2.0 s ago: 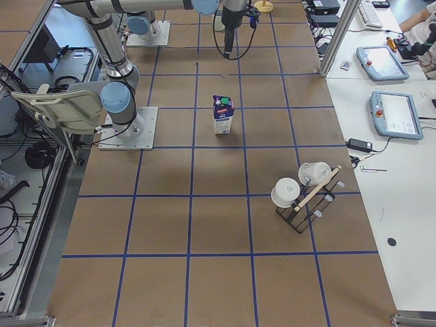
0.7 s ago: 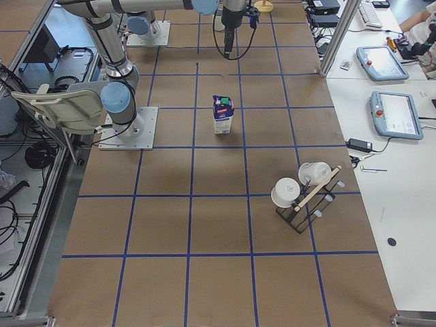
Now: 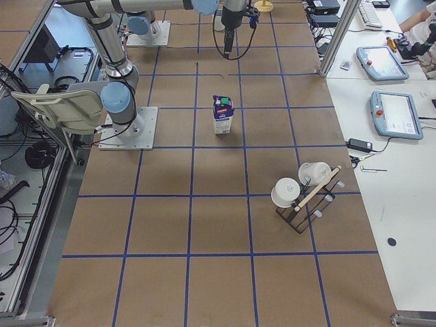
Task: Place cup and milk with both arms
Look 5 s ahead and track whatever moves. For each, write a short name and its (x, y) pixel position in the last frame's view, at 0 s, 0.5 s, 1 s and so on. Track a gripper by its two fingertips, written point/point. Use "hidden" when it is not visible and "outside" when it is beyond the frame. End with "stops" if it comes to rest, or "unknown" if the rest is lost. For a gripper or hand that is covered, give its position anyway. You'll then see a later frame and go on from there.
robot's left gripper: outside outside outside outside/(230, 3) (220, 14)/(220, 21) (218, 20)/(217, 26) (220, 22)/(220, 23) (226, 28)/(226, 29) (225, 46)/(225, 47) (224, 60)/(224, 61) (223, 63)/(223, 68)
robot's right gripper: (226, 45)/(226, 58) (226, 45)/(226, 58) (226, 45)/(226, 58) (225, 44)/(224, 58) (228, 57)/(229, 71) (230, 77)/(231, 92) (227, 88)/(227, 103) (224, 93)/(225, 108) (226, 95)/(228, 110) stops

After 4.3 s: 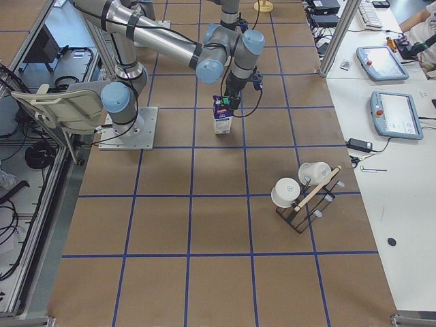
blue and white milk carton: (223, 114) (223, 115) (224, 115) (225, 114) (228, 102) (232, 90) (231, 82) (230, 75) (228, 71) stops
robot's left gripper: (225, 56)/(225, 57) (223, 64)/(223, 66) (228, 53)/(229, 62) (235, 19)/(236, 27) outside/(226, 1) outside stops
robot's right gripper: (226, 97)/(229, 112) (227, 98)/(229, 112) (227, 101)/(228, 109) (229, 102)/(229, 107) (231, 96)/(232, 102) (235, 77)/(235, 82) (238, 61)/(238, 66) (234, 58)/(234, 63) stops

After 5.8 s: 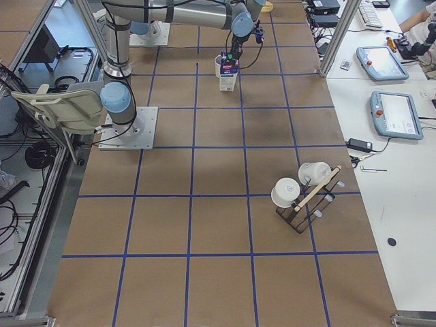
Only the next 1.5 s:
robot's right gripper: (231, 56)/(232, 63) (237, 44)/(238, 57) (238, 41)/(238, 53) (235, 42)/(235, 54)

